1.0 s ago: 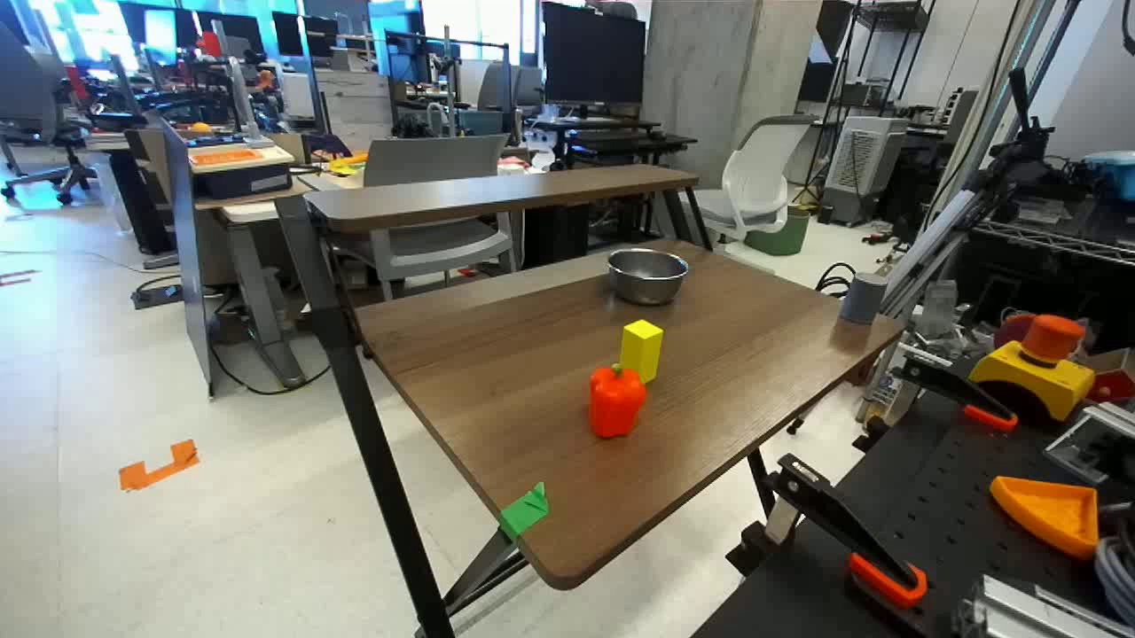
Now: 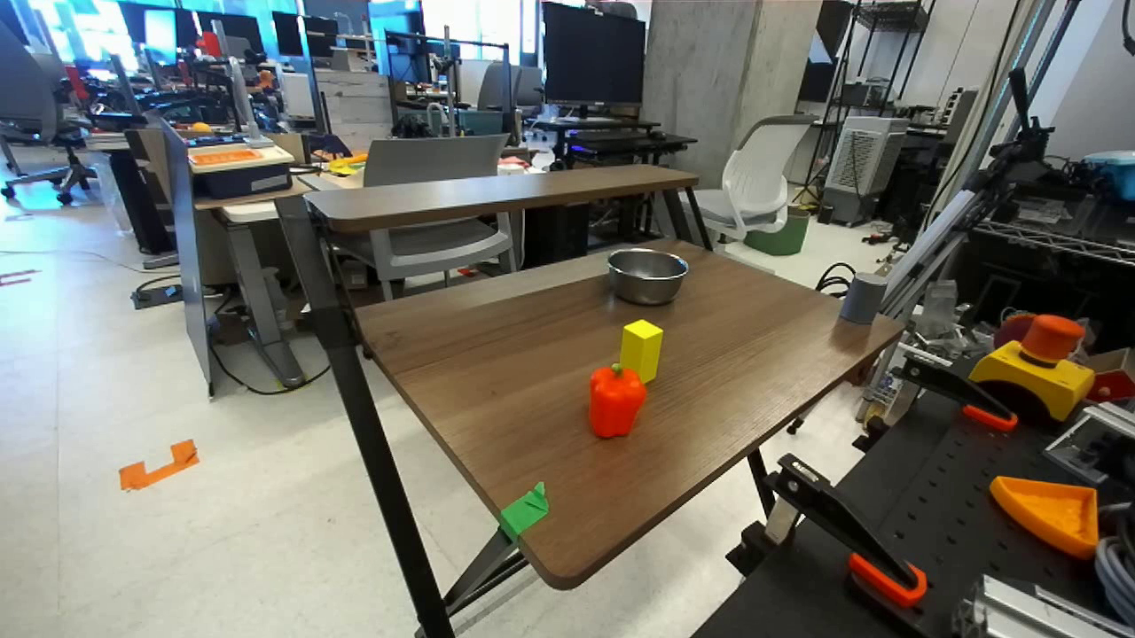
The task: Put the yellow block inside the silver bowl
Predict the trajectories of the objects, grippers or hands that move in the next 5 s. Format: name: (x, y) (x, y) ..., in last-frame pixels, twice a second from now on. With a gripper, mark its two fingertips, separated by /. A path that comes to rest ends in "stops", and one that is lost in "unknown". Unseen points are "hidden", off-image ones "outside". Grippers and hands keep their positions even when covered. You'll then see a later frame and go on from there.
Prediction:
yellow block: (640, 351) (640, 351) (640, 351) (640, 351) (640, 351) (640, 351) (640, 351) (623, 319) (635, 218) (655, 200) (659, 228)
gripper: outside outside (801, 24)/(718, 5) (710, 182)/(634, 198) (678, 257)/(608, 286) (674, 297)/(608, 331) (663, 331)/(614, 361) (632, 319)/(608, 330) (636, 200)/(611, 202) (673, 191)/(650, 191) (670, 227)/(648, 228)

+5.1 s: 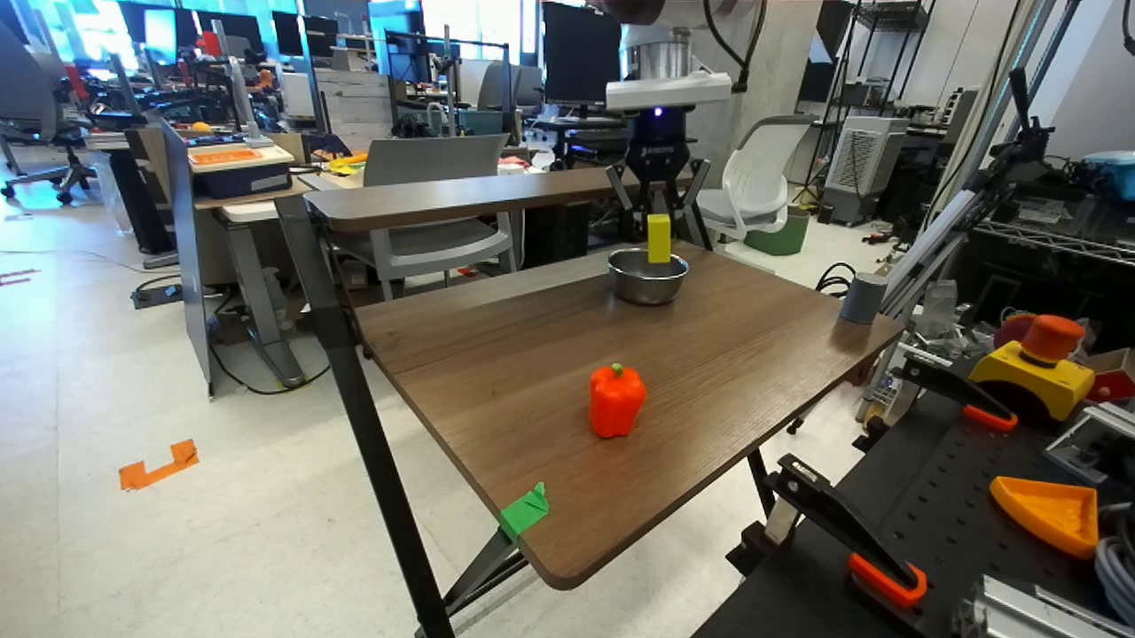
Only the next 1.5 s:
yellow block: (658, 237) (654, 260) (652, 273) (649, 275)
gripper: (669, 237)/(647, 238) (665, 257)/(644, 259) (664, 272)/(643, 274) (661, 254)/(616, 258)

